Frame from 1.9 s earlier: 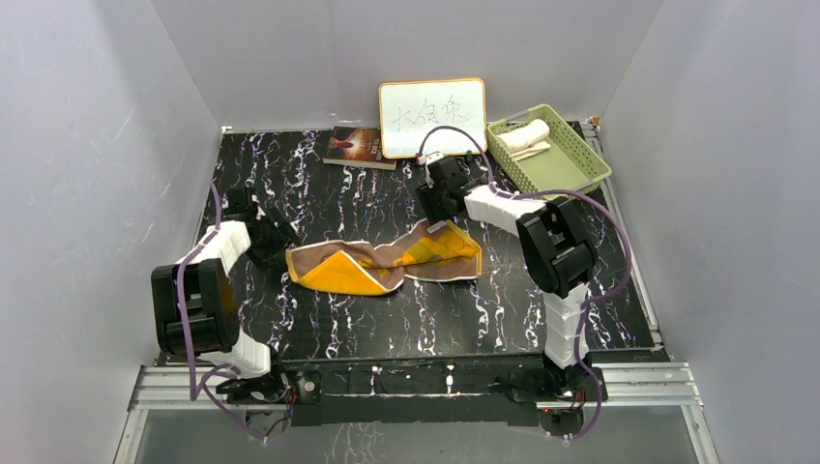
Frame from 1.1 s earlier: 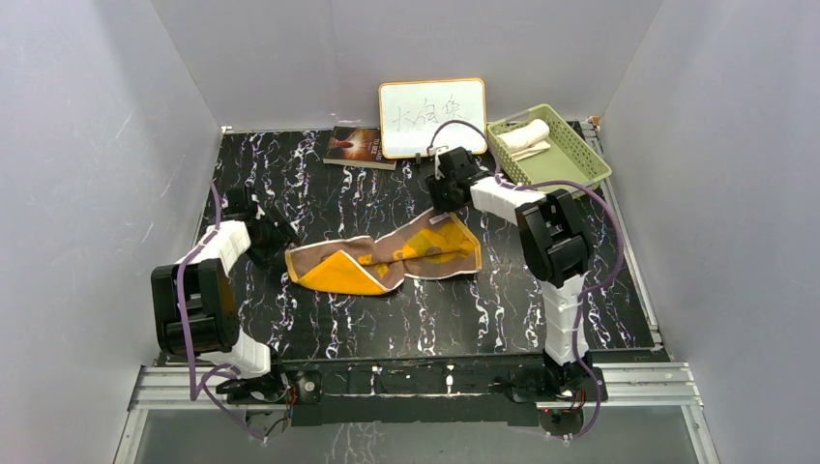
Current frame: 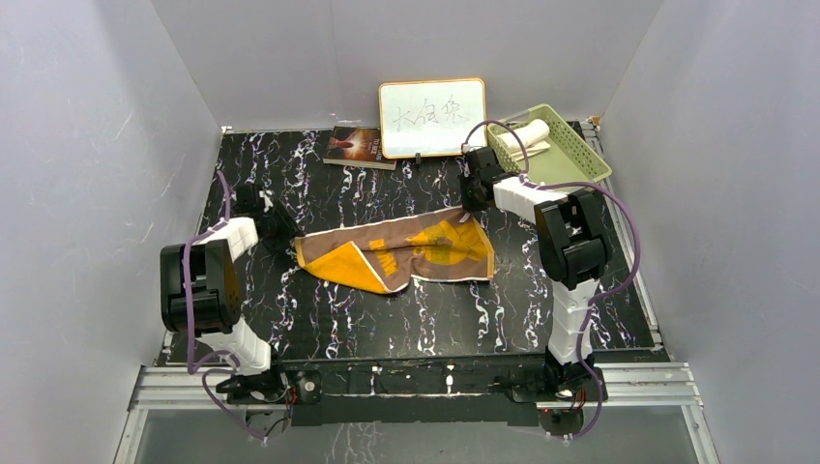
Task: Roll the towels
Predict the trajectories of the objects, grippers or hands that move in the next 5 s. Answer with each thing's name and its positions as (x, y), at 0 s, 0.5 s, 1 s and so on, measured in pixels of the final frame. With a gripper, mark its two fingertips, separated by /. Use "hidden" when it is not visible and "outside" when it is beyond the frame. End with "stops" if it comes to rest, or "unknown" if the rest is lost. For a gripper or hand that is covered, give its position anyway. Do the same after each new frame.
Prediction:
brown and orange bear towel: (400, 253) (400, 253) (397, 238) (386, 186) (391, 227) (395, 269) (390, 265) (382, 248) stops
robot's left gripper: (291, 244)/(303, 234) (295, 242)/(306, 238) (297, 239)/(299, 238) (254, 150)/(256, 149) (214, 174)/(216, 173) (277, 233)/(279, 232) (281, 205)/(289, 201) (267, 182)/(282, 179) (289, 202)/(299, 201) (292, 208)/(302, 207) (290, 210)/(301, 209)
robot's right gripper: (465, 208)/(467, 208) (465, 209)/(467, 209) (465, 205)/(467, 205) (490, 131)/(493, 131) (530, 150)/(533, 149) (494, 216)/(496, 216) (473, 198)/(484, 202) (466, 182)/(485, 183) (472, 198)/(486, 196) (469, 204)/(482, 201) (468, 208)/(477, 206)

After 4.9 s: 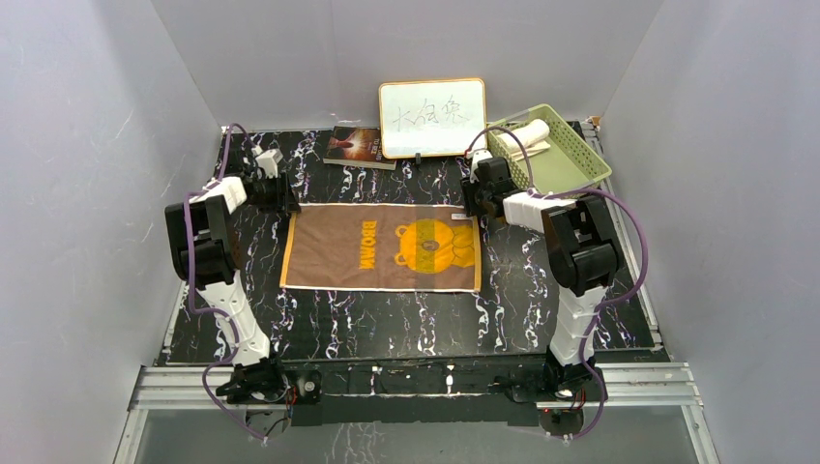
brown and orange bear towel: (382, 247) (384, 246) (385, 245) (386, 245) (383, 245) (387, 221) (389, 223) (390, 228) (392, 232) stops
robot's left gripper: (290, 210)/(301, 209) (290, 210)/(301, 209) (298, 209)/(313, 208) (297, 205)/(311, 206) (300, 204)/(301, 204) (293, 189)/(295, 189) (293, 194)/(294, 194) (294, 223)/(295, 222) (281, 227)/(298, 221) (295, 201)/(300, 198) (295, 237)/(307, 231)
robot's right gripper: (467, 208)/(477, 205) (473, 208)/(476, 207) (470, 200)/(472, 200) (469, 201)/(471, 201) (469, 201)/(471, 201) (467, 172)/(469, 171) (478, 189)/(480, 189) (486, 201)/(488, 201) (490, 215)/(512, 219) (475, 198)/(491, 200) (469, 211)/(486, 212)

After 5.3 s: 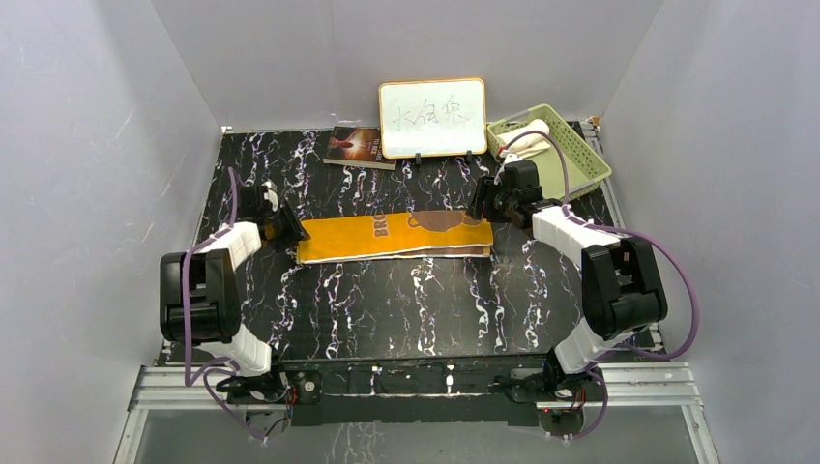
robot's right gripper: (468, 211)/(485, 213) (468, 213)/(485, 215) (468, 213)/(484, 215) (467, 214)/(484, 216) (467, 215)/(483, 216) (469, 216)/(489, 218) (481, 237)/(497, 241) (483, 242)/(491, 244) (487, 245)/(489, 245) stops

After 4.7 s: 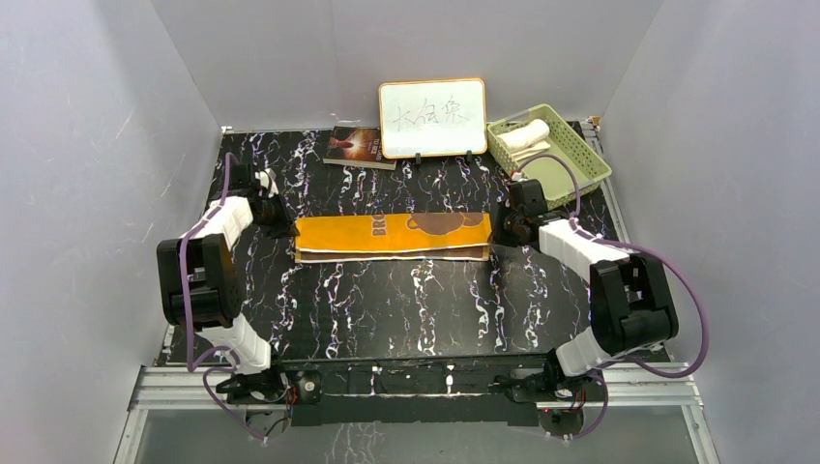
brown and orange bear towel: (392, 237) (393, 240) (395, 242) (394, 242) (388, 242) (357, 238) (363, 239) (377, 238) (383, 239) stops
robot's left gripper: (297, 233)/(298, 233) (295, 239)/(298, 238) (285, 239)/(298, 231) (298, 246)/(308, 239) (309, 246)/(310, 246) (267, 231)/(269, 230) (303, 211)/(305, 211) (384, 218)/(385, 218) (398, 230)/(399, 231) (410, 238)/(417, 240) (377, 205)/(391, 205)
robot's right gripper: (490, 239)/(493, 240) (492, 254)/(494, 255) (486, 255)/(498, 257) (486, 248)/(499, 251) (486, 246)/(499, 248) (487, 244)/(499, 246) (485, 239)/(497, 241) (486, 237)/(498, 240) (487, 236)/(499, 239) (486, 236)/(499, 239) (471, 222)/(483, 224)

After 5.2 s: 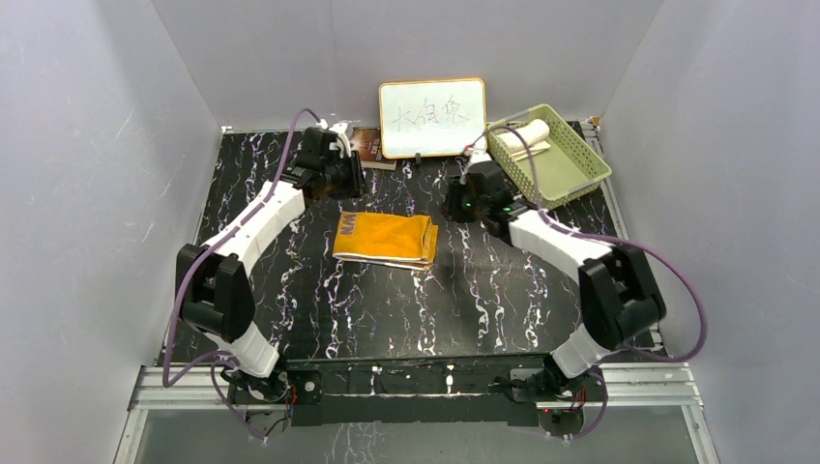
brown and orange bear towel: (386, 240) (388, 240) (395, 239) (402, 235) (401, 234) (398, 233) (397, 233) (397, 233) (397, 239) (393, 250) (394, 251)
robot's left gripper: (362, 193)/(370, 192) (352, 225)/(356, 225) (353, 250)/(354, 250) (401, 270)/(402, 269) (377, 228)/(391, 223) (324, 216)/(356, 204) (326, 224)/(352, 211) (329, 225)/(353, 213) (333, 236)/(356, 224) (341, 253)/(360, 241) (361, 260)/(367, 255)
robot's right gripper: (441, 210)/(449, 210) (408, 229)/(412, 229) (422, 235)/(426, 235) (396, 204)/(402, 202) (398, 207)/(417, 194) (387, 287)/(396, 256) (383, 285)/(387, 264) (376, 274)/(379, 259) (380, 266)/(381, 263) (381, 280)/(382, 278) (383, 280)/(384, 280)

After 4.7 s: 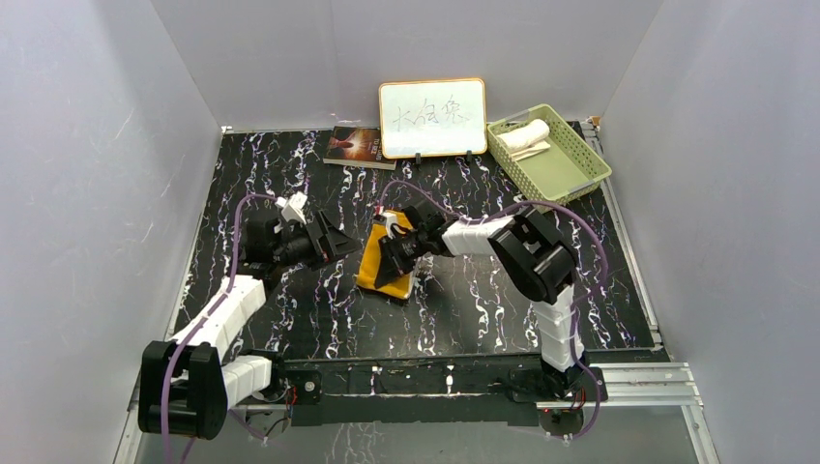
robot's left gripper: (345, 254)/(361, 244) (380, 266)/(381, 266) stops
robot's right gripper: (375, 285)/(376, 284) (385, 278)/(386, 279) (384, 277)/(386, 278) (382, 265)/(388, 268) (404, 201)/(428, 191) (379, 266)/(381, 264) (383, 281)/(384, 279) (396, 270)/(397, 269) (412, 251)/(413, 249) (378, 285)/(379, 284) (398, 276)/(400, 275)

